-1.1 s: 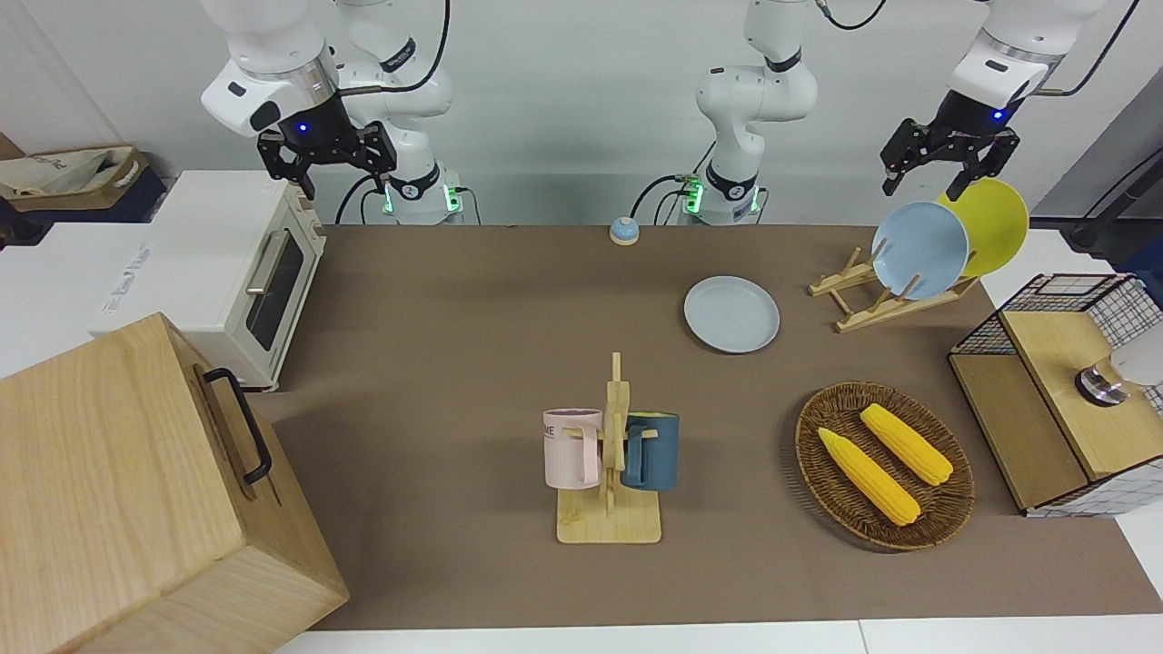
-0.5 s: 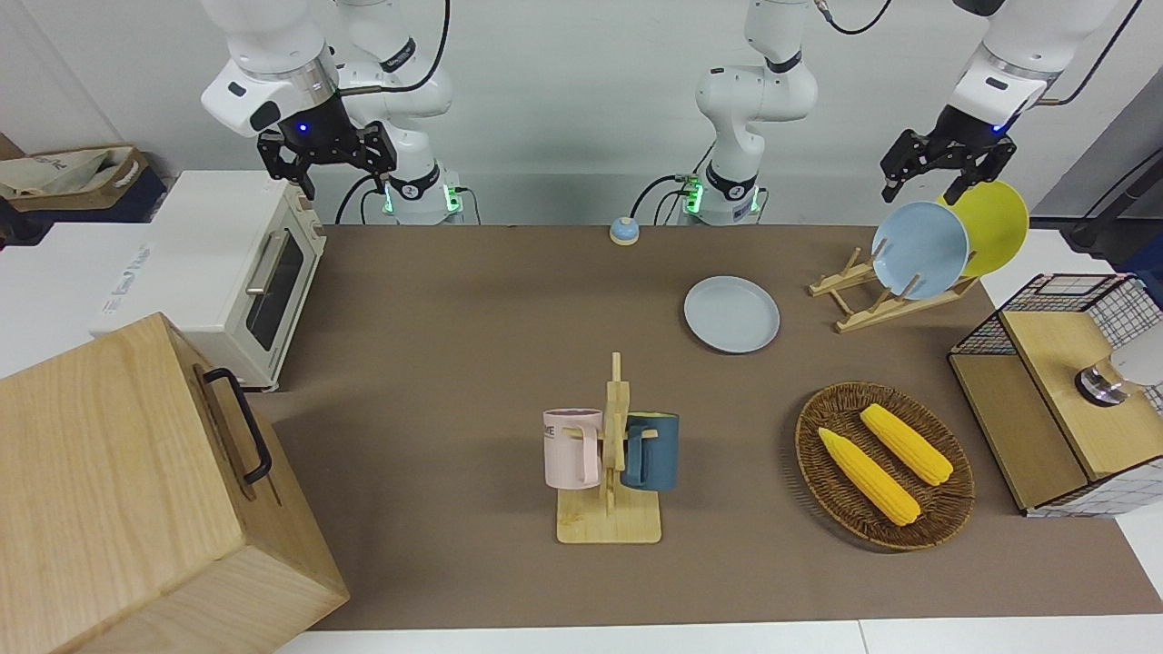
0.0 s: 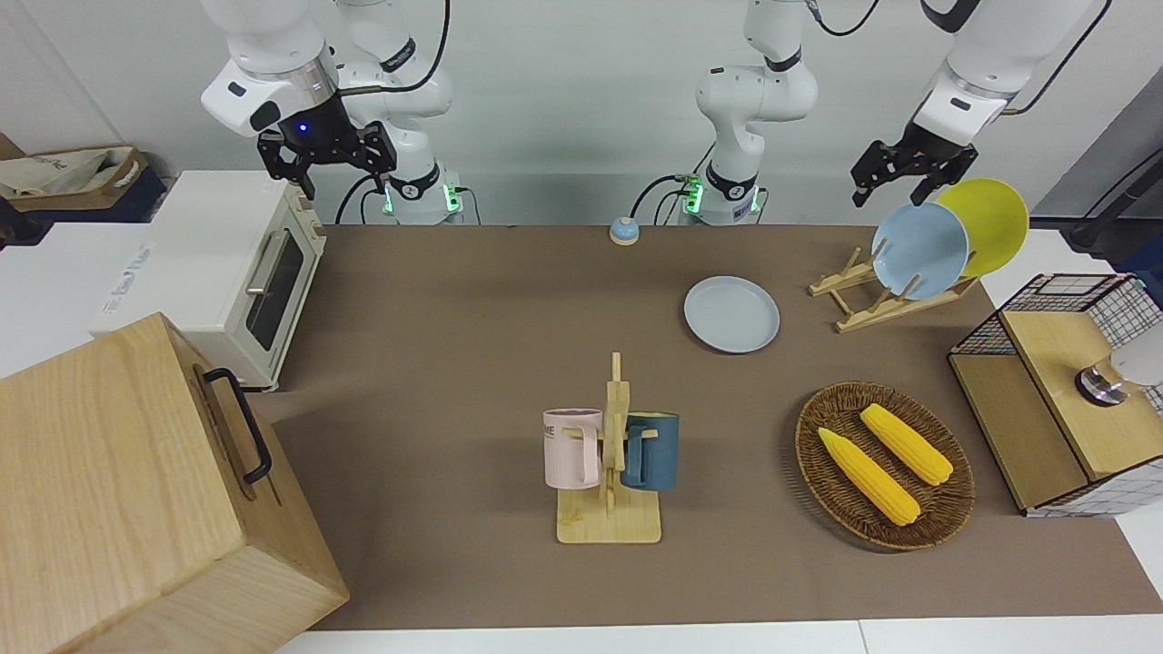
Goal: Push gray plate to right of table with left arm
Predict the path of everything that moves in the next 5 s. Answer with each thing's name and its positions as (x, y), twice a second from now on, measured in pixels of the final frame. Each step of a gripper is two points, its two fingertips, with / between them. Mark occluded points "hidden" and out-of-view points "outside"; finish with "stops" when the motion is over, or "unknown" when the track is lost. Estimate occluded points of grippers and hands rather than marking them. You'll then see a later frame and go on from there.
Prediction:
gray plate: (732, 314) (732, 314) (732, 314) (732, 314) (732, 314) (723, 315) (706, 316) (652, 318) (573, 320) (519, 322) (481, 323)
right gripper: (858, 205)/(914, 203) (808, 233)/(863, 229) (776, 267)/(827, 264) (752, 300)/(799, 298) (750, 312)/(787, 310) (746, 314)/(770, 314) (737, 314)/(748, 315) (687, 313)/(692, 315) (608, 311)/(613, 313) (555, 311)/(560, 312) (519, 311)/(525, 311)

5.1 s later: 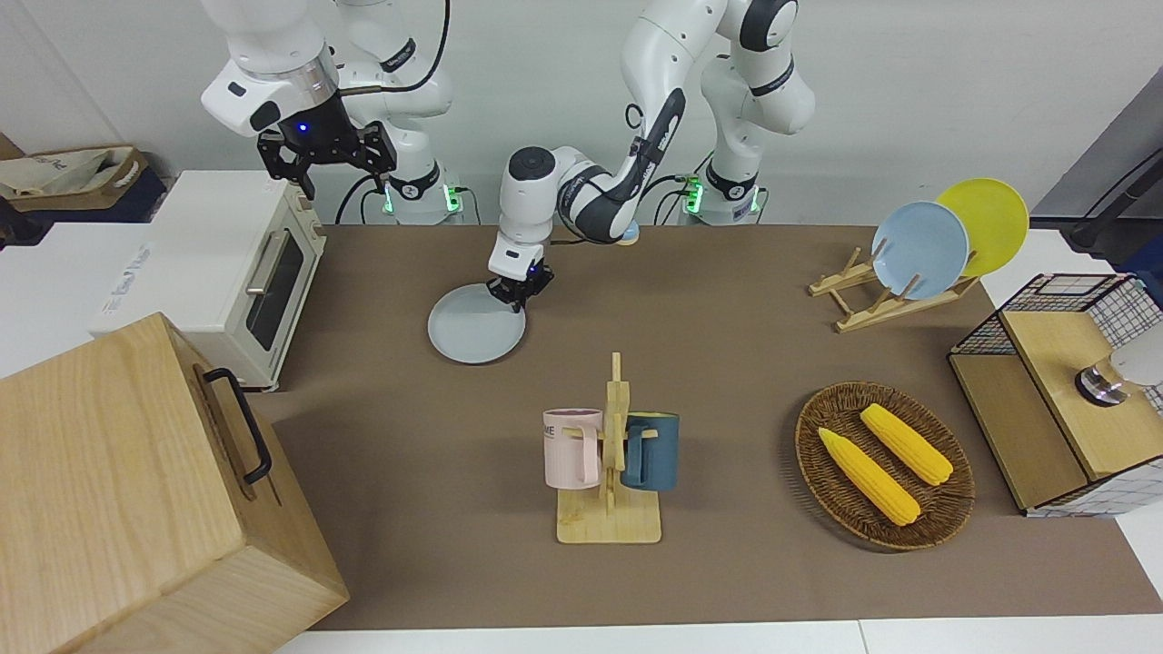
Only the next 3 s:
right gripper: (514, 311)/(520, 311) (511, 306)/(544, 297) (561, 291)/(603, 283) (614, 276)/(665, 268) (713, 246)/(766, 242) (803, 222)/(860, 224) (850, 213)/(910, 218)

